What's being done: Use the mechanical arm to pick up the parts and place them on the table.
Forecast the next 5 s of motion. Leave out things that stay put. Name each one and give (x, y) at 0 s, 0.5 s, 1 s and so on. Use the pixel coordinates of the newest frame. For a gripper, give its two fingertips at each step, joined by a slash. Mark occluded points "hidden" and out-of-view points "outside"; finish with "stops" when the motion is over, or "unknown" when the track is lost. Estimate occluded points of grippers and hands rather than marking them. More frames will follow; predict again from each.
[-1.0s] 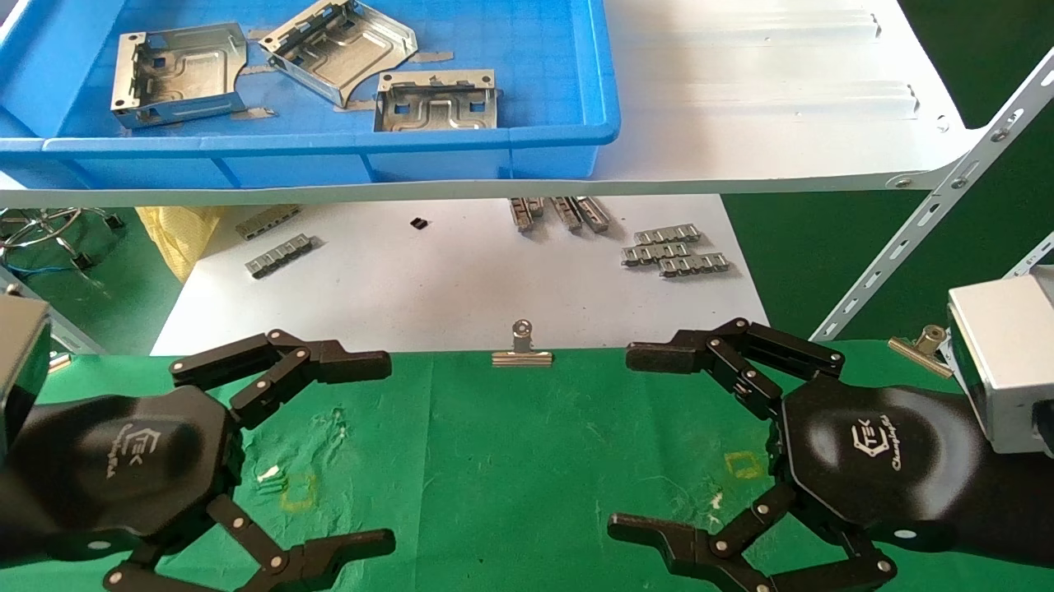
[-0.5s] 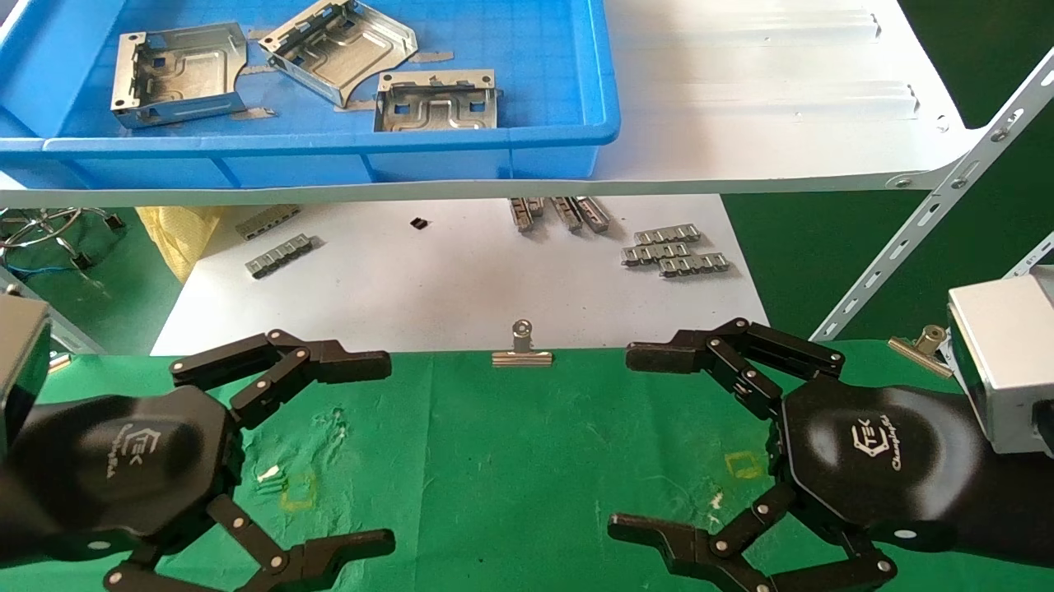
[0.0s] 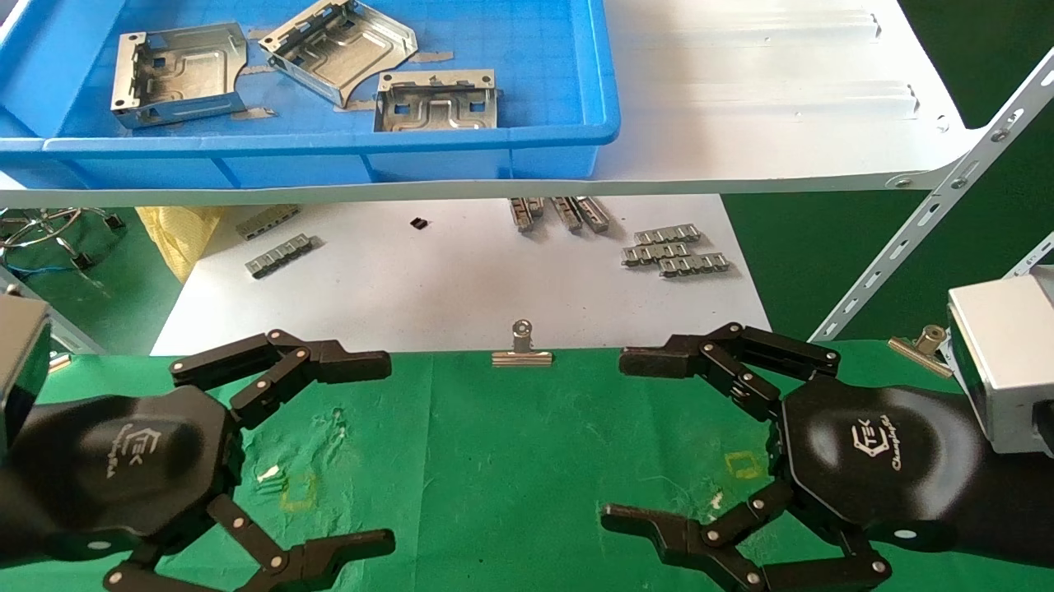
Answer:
silver metal bracket: (338, 48) (338, 48) (338, 48) (338, 48) (338, 48) (338, 48) (338, 48) (338, 48) (348, 12) (423, 35) (425, 229)
robot's left gripper: (389, 519)/(385, 373) (389, 519)/(385, 373) (389, 519)/(385, 373) (409, 364)/(390, 235) (430, 24)/outside outside (340, 16)/outside (314, 22)/outside outside outside (373, 172)/(368, 156)
robot's right gripper: (615, 522)/(621, 364) (600, 492)/(605, 384) (591, 453)/(593, 415) (590, 438)/(591, 428) (590, 437)/(591, 429) (590, 441)/(591, 425) (593, 467)/(597, 402) (606, 507)/(612, 374) (619, 528)/(624, 361) stops

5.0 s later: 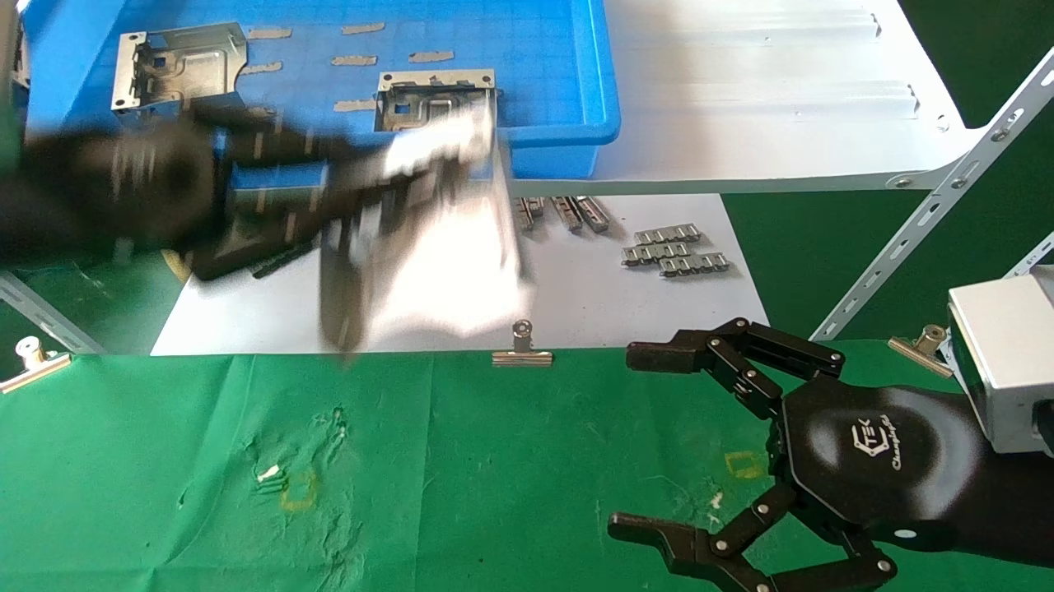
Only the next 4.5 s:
silver metal bracket: (425, 229) (321, 433) (301, 477) (299, 483) (297, 489) stops
robot's left gripper: (373, 172)/(368, 156) (313, 374)/(312, 362) (296, 434)/(297, 422) (294, 448)/(295, 431) (309, 417)/(302, 378) (306, 398)/(284, 340) (322, 397)/(298, 325) (342, 397)/(321, 315) (363, 422)/(347, 322) (380, 477)/(372, 350)

